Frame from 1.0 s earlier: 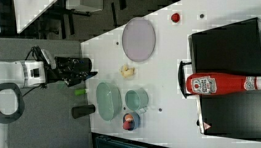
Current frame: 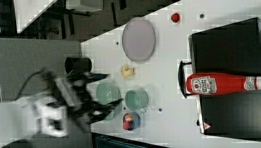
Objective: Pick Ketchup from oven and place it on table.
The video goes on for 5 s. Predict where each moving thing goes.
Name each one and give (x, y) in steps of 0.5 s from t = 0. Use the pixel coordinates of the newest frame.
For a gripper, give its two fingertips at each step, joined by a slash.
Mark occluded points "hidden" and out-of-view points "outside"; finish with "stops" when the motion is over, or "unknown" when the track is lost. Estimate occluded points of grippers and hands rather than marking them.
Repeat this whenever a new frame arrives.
red ketchup bottle: (223, 84) (223, 84) (216, 81) (198, 75) (180, 69) (136, 65) (119, 73) (138, 76) (155, 78) (160, 78) (159, 77)
black robot gripper: (109, 76)/(123, 99) (171, 74)/(179, 99) (202, 71)/(206, 95) (187, 66)/(189, 88) (172, 60)/(173, 80) (130, 60)/(134, 74) (115, 69)/(122, 79) (130, 70)/(138, 81) (145, 70)/(153, 83) (127, 67)/(136, 82) (104, 67)/(113, 83)

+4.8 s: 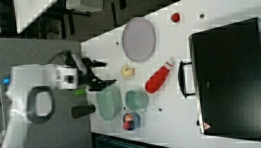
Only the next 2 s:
black robot gripper: (107, 64)/(117, 81) (99, 70)/(108, 87) (92, 74)/(100, 92) (91, 74)/(99, 93) (89, 73)/(98, 93)

